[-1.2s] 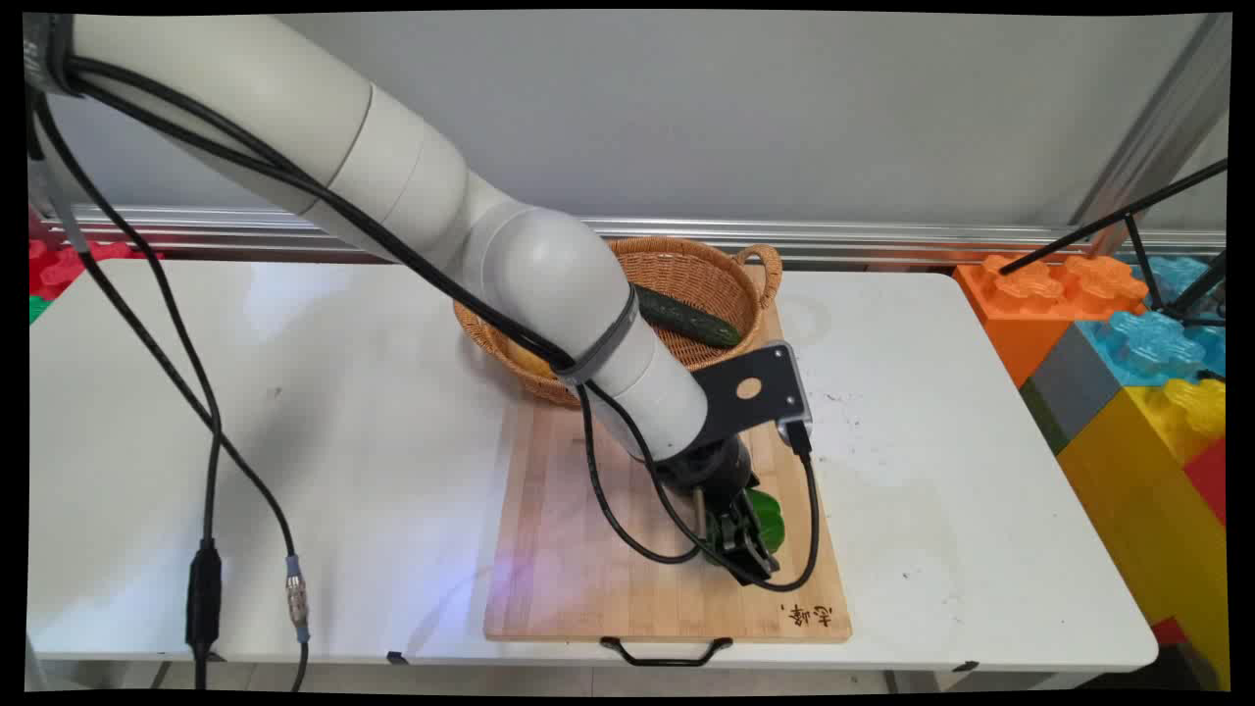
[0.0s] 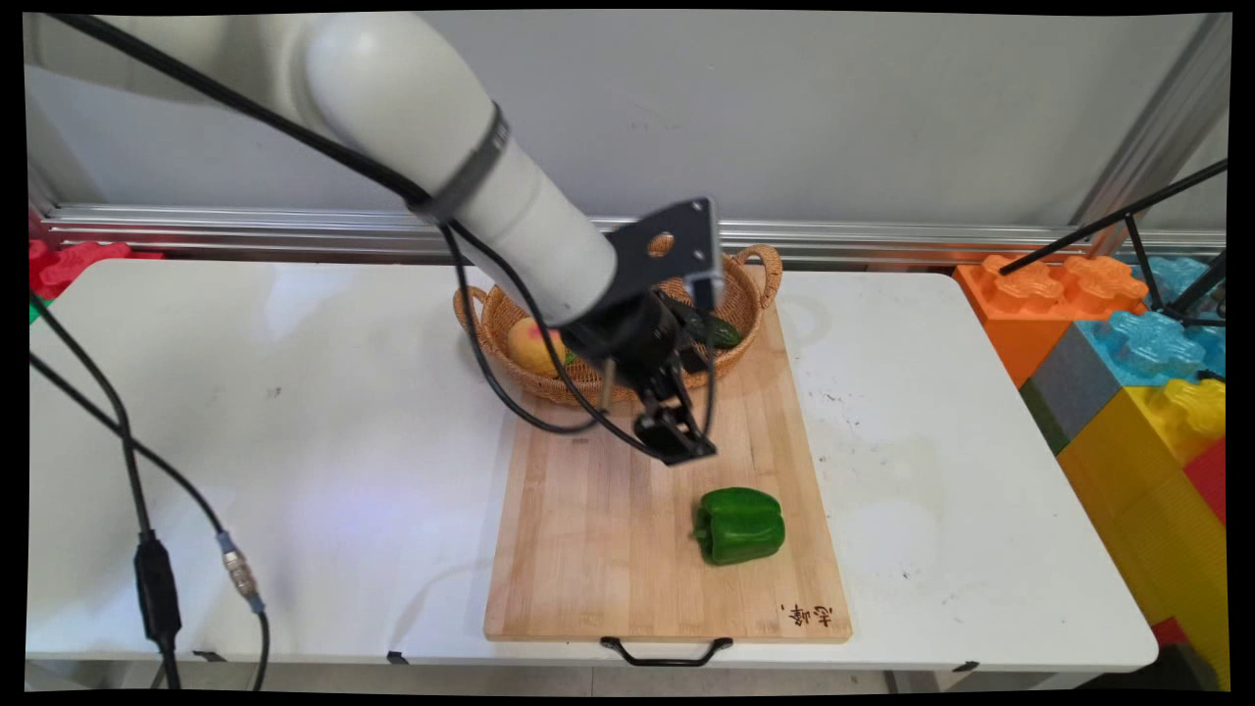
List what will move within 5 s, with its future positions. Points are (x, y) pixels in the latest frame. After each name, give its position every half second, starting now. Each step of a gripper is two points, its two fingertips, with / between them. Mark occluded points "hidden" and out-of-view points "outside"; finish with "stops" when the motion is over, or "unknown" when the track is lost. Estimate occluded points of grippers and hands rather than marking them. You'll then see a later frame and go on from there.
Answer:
yellow-orange mango: hidden hidden (586, 316) (586, 316) (587, 314) (592, 303) (597, 292) (597, 326) (591, 410) (590, 487) (592, 541)
black robot gripper: (671, 461)/(694, 369) (617, 382)/(641, 304) (570, 315)/(593, 249) (565, 331)/(585, 267) (575, 351)/(589, 291) (578, 335)/(590, 281) (581, 318)/(591, 270) (575, 351)/(588, 302) (559, 438)/(580, 383) (557, 518)/(579, 461) (561, 575)/(582, 516)

